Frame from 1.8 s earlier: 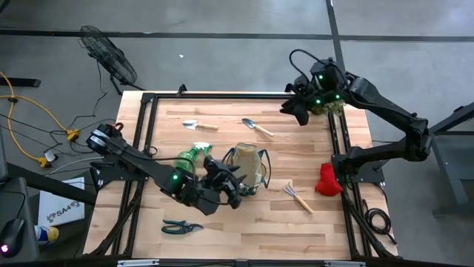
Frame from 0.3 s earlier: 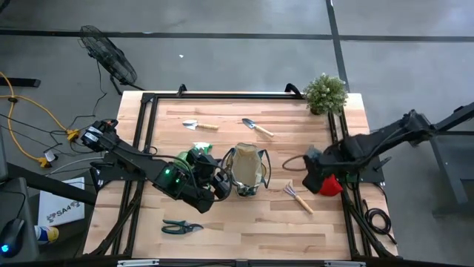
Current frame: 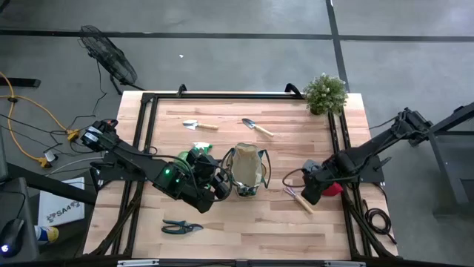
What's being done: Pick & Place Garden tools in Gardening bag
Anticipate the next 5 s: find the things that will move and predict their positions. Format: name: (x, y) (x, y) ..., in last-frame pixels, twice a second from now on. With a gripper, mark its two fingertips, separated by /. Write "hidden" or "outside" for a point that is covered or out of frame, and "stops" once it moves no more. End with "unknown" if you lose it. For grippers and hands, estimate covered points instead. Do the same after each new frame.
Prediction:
hand rake with wooden handle: (298, 198) (298, 198) (298, 198) (296, 193) (294, 188) (293, 185) (293, 185) (292, 185) (292, 185) (293, 185) (304, 179)
robot's left gripper: (222, 160)/(229, 168) (223, 162)/(229, 169) (222, 163)/(229, 171) (218, 160)/(224, 168) (216, 160)/(223, 167) (217, 160)/(223, 168) (217, 160)/(223, 168) (217, 160)/(223, 168) (217, 160)/(223, 168) (218, 162)/(223, 170) (241, 155)/(244, 165)
robot's right gripper: (310, 191)/(313, 186) (310, 203)/(315, 196) (309, 213)/(316, 204) (307, 216)/(313, 208) (314, 215)/(316, 213) (313, 212)/(313, 212) (294, 198)/(301, 194) (290, 193)/(300, 189) (294, 194)/(299, 191) (302, 199)/(303, 198) (318, 195)/(320, 193)

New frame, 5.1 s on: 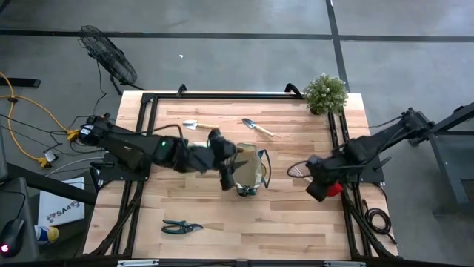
hand rake with wooden handle: (306, 177) (292, 170) (278, 169) (272, 161) (271, 160) (271, 162) (271, 162) (271, 159) (274, 157) (278, 154) (282, 142)
robot's left gripper: (245, 150)/(248, 160) (262, 137)/(264, 148) (271, 146)/(271, 158) (267, 148)/(265, 162) (269, 147)/(264, 158) (266, 150)/(264, 154) (262, 154)/(261, 156) (261, 154)/(261, 156) (261, 151)/(261, 154) (261, 153)/(262, 156) (277, 143)/(278, 146)
robot's right gripper: (315, 190)/(317, 188) (302, 181)/(302, 179) (288, 178)/(288, 176) (283, 171)/(284, 169) (281, 171)/(282, 169) (281, 171)/(282, 169) (281, 172)/(282, 169) (281, 172)/(282, 170) (283, 175)/(285, 168) (304, 162)/(304, 156) (309, 139)/(310, 131)

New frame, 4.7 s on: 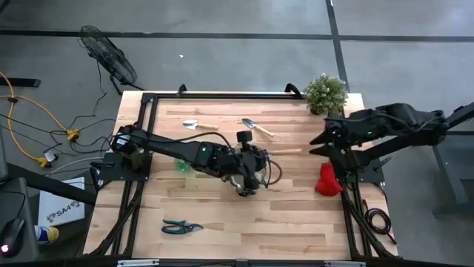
hand rake with wooden handle: (280, 152) (284, 136) (288, 119) (287, 118) (286, 117) (286, 116) (286, 117) (287, 122) (289, 135) (289, 147) (278, 154)
robot's left gripper: (266, 152)/(267, 155) (280, 136)/(281, 139) (280, 124)/(281, 127) (278, 122)/(280, 124) (278, 119)/(280, 122) (279, 119)/(281, 122) (279, 120)/(281, 122) (276, 116)/(284, 127) (259, 117)/(267, 128) (236, 119)/(245, 129) (232, 120)/(241, 129)
robot's right gripper: (309, 152)/(310, 145) (307, 135)/(308, 126) (299, 122)/(301, 113) (288, 116)/(291, 107) (298, 109)/(300, 103) (297, 108)/(299, 101) (297, 107)/(298, 104) (296, 108)/(297, 105) (298, 115)/(299, 112) (285, 143)/(285, 140) (273, 152)/(273, 149)

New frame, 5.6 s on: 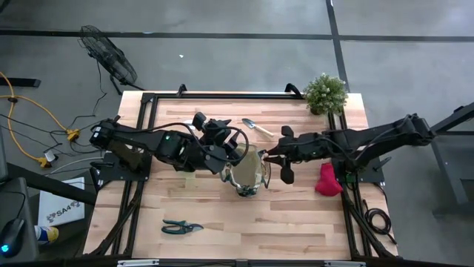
hand rake with wooden handle: (264, 163) (263, 163) (261, 165) (259, 164) (257, 166) (256, 168) (259, 168) (264, 169) stops
robot's left gripper: (231, 120)/(240, 128) (231, 120)/(240, 128) (231, 120)/(240, 129) (231, 120)/(240, 129) (231, 120)/(240, 128) (231, 120)/(240, 128) (231, 120)/(240, 129) (230, 120)/(239, 129) (223, 122)/(232, 129) (221, 123)/(231, 130) (218, 130)/(226, 138)
robot's right gripper: (263, 159)/(263, 156) (259, 155)/(259, 152) (257, 160)/(257, 157) (254, 155)/(255, 152) (253, 159)/(253, 156) (252, 159)/(252, 156) (256, 160)/(256, 155) (267, 153)/(267, 150) (287, 159)/(287, 159) (281, 179)/(281, 177) (270, 186)/(272, 177)

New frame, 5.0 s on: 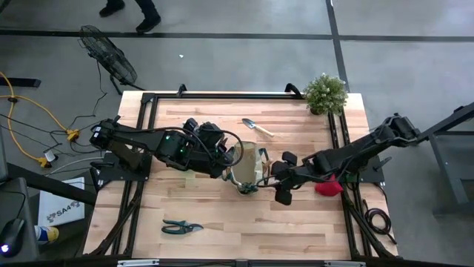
robot's left gripper: (218, 130)/(226, 138) (203, 142)/(212, 150) (201, 150)/(209, 158) (201, 150)/(210, 158) (201, 150)/(210, 158) (201, 150)/(210, 158) (204, 135)/(212, 143) (206, 109)/(211, 118) (209, 112)/(211, 119) (209, 119)/(209, 126) (214, 122)/(212, 130)
robot's right gripper: (270, 186)/(272, 177) (273, 193)/(274, 184) (271, 191)/(274, 182) (266, 187)/(269, 178) (264, 186)/(267, 177) (265, 186)/(268, 178) (281, 180)/(284, 172) (292, 160)/(295, 152) (295, 148)/(299, 140) (299, 148)/(303, 140) (299, 148)/(303, 141)

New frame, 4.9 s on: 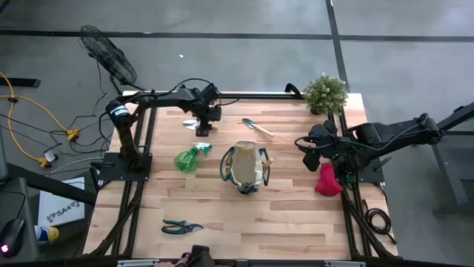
wide trowel with wooden handle: (200, 125) (200, 126) (200, 125) (199, 125) (202, 121) (206, 119) (216, 135) (218, 142) (216, 145) (220, 148) (222, 149)
robot's left gripper: (214, 121)/(212, 129) (216, 123)/(215, 131) (216, 126)/(215, 129) (215, 127)/(215, 129) (219, 118)/(219, 120) (223, 108)/(223, 111) (225, 124)/(225, 127) (215, 128)/(215, 131) (214, 133)/(213, 136) (220, 136)/(219, 139) (223, 138)/(222, 141)

